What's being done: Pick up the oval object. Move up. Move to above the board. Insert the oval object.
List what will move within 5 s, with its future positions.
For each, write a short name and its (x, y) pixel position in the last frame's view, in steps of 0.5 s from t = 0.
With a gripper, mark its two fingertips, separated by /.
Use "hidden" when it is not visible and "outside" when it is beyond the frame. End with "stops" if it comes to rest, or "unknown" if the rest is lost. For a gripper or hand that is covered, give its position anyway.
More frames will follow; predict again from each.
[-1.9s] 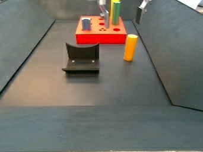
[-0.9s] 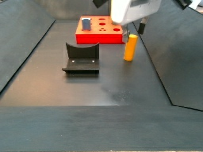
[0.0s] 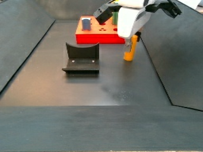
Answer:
orange oval peg: (131, 48) (130, 47) (132, 48) (134, 42) (137, 33) (143, 17) (146, 5) (148, 1) stops
gripper: (128, 51)/(136, 42) (130, 47)/(134, 43) (132, 49)/(135, 44) (133, 46)/(136, 41) (136, 33)/(140, 29) (142, 16)/(145, 14) outside outside stops

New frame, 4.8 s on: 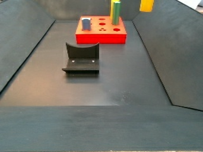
orange oval peg: (148, 1) (148, 1) (148, 1) (146, 1) (141, 0) (138, 0) hidden hidden hidden hidden hidden

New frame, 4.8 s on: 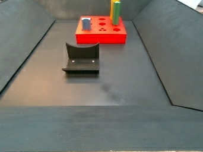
orange oval peg: hidden hidden hidden hidden (99, 0) (100, 2) (101, 4) (102, 7) (101, 8) (101, 9) (101, 11)
gripper: outside outside outside outside outside outside outside/(99, 1) (101, 3)/(99, 5) (102, 5)/(100, 7) (102, 5)/(100, 8) (100, 8)/(99, 11)

